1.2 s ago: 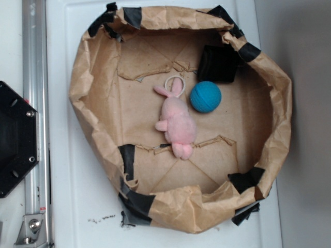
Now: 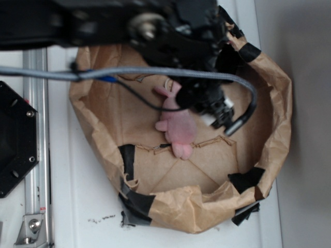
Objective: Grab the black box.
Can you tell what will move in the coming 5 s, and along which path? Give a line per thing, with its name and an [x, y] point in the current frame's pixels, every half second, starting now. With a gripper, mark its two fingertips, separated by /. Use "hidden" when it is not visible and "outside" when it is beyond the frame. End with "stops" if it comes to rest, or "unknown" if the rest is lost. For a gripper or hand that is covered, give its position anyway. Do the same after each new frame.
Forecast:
black box: [217, 64] [217, 64] [221, 62] [224, 59] hidden hidden hidden hidden [217, 65] stops
black robot gripper: [190, 76]/[215, 60] [199, 87]/[222, 69] [199, 80]/[222, 63] [201, 71]/[225, 55] [208, 61]/[235, 50] [207, 58]/[236, 49] [199, 60]/[230, 53] [191, 70]/[222, 64] [181, 86]/[212, 81] [182, 89]/[214, 86] [183, 82]/[217, 77]

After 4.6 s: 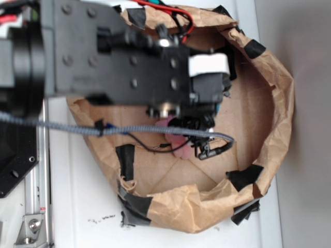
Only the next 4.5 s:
black robot gripper: [182, 90]/[214, 87] [184, 80]/[218, 75] [190, 72]/[222, 63] [199, 72]/[230, 59] [205, 70]/[235, 57] [203, 68]/[233, 55] [202, 71]/[232, 58] [203, 70]/[232, 58] [199, 73]/[226, 61] [190, 95]/[223, 86]

